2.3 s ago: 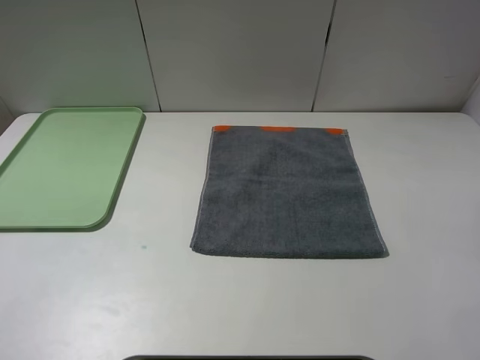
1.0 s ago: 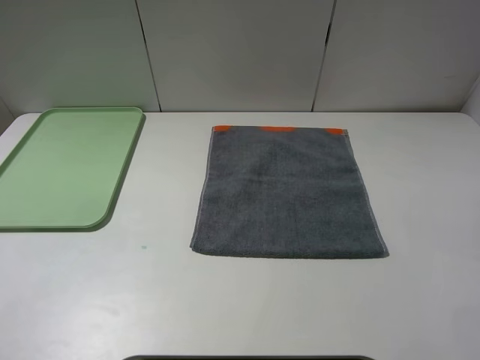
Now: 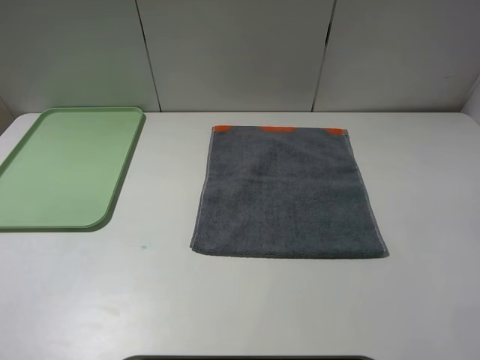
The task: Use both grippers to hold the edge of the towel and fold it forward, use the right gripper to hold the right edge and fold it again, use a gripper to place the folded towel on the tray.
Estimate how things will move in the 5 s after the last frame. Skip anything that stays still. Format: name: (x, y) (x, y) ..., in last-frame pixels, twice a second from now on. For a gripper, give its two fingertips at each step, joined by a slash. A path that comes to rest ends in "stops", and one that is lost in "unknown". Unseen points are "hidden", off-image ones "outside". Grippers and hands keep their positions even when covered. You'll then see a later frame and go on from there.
left gripper: outside outside (101, 237)/(84, 171) (115, 244)/(102, 181) (137, 255)/(133, 196) (151, 244)/(148, 188) (168, 231)/(165, 177) (179, 247)/(180, 194) (191, 264)/(196, 211) (202, 272)/(210, 220) (210, 267)/(217, 234)
right gripper: outside outside (361, 196)/(393, 155) (361, 208)/(384, 161) (361, 229)/(369, 173) (365, 241)/(360, 186) (365, 259)/(353, 207) (363, 264)/(350, 212) (361, 268)/(348, 217) (361, 271)/(348, 221) (361, 274)/(348, 223)

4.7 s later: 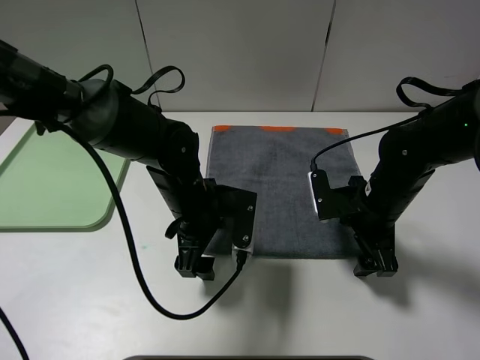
gray towel with orange pattern: (286, 195) (283, 197) (282, 197) (281, 198) (280, 198) (278, 202) (275, 210) (269, 213) (262, 208) (260, 204) (261, 201)
left gripper: (207, 277)/(215, 227) (213, 260)/(217, 240) (214, 255)/(217, 241) (215, 250)/(217, 242) (215, 248)/(216, 244) (207, 254)/(209, 250) (195, 249)/(196, 245) (177, 243)/(179, 238) (170, 228)/(172, 224) (177, 197)/(179, 193) (183, 177)/(185, 173)
right gripper: (361, 274)/(348, 223) (361, 273)/(348, 224) (354, 261)/(346, 228) (348, 249)/(344, 232) (345, 242)/(343, 238) (349, 249)/(348, 245) (346, 253)/(346, 249) (344, 254)/(343, 250) (337, 231)/(338, 226) (329, 199)/(330, 194) (327, 184)/(328, 179)

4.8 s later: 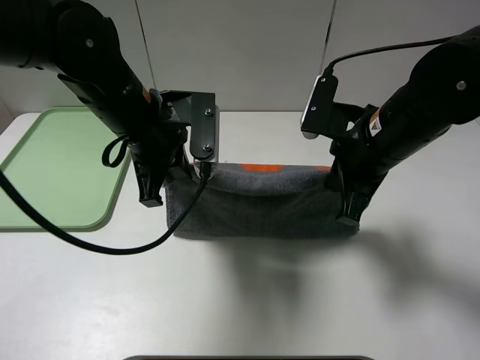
left gripper: (181, 178)/(183, 175) (186, 175)/(187, 171) (190, 171)/(191, 168) (194, 163)/(196, 159) (203, 157)/(199, 145) (212, 163)/(199, 136) (206, 163)/(189, 131) (180, 150)/(149, 109) (108, 156)/(57, 109) outside outside
right gripper: (330, 187)/(331, 182) (325, 180)/(325, 176) (319, 173)/(320, 169) (317, 169)/(317, 166) (312, 173)/(317, 159) (303, 178)/(317, 147) (302, 172)/(318, 142) (302, 167)/(327, 141) (301, 177)/(338, 152) (299, 181)/(341, 156) (299, 182)/(341, 156)

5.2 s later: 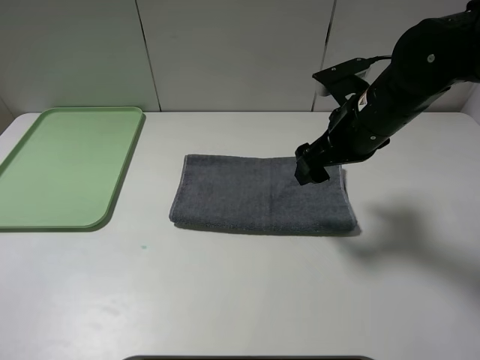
gray towel with orange pattern: (263, 196) (263, 196) (263, 196) (263, 196) (263, 196) (263, 196) (263, 196) (270, 194) (285, 194) (312, 191) (349, 188)
right gripper: (299, 182)/(341, 156) (299, 182)/(343, 159) (300, 187)/(351, 172) (303, 193)/(355, 187) (309, 195)/(358, 190) (315, 197)/(362, 192) (320, 199)/(363, 194) (328, 195)/(341, 194) (344, 190)/(347, 190) (365, 170)/(369, 170) (400, 158)/(404, 158)

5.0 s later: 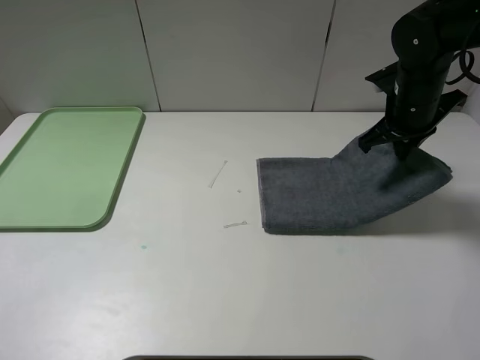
gray towel with orange pattern: (349, 188) (354, 192) (349, 195) (326, 197) stops
right gripper: (400, 158)/(404, 158) (393, 164)/(397, 164) (372, 169)/(376, 169) (331, 169)/(335, 168) (317, 167)/(324, 166) (307, 164)/(328, 166) (289, 158)/(345, 166) (314, 151)/(375, 153) (339, 143)/(406, 141) (380, 165)/(454, 159) (423, 212)/(473, 209)

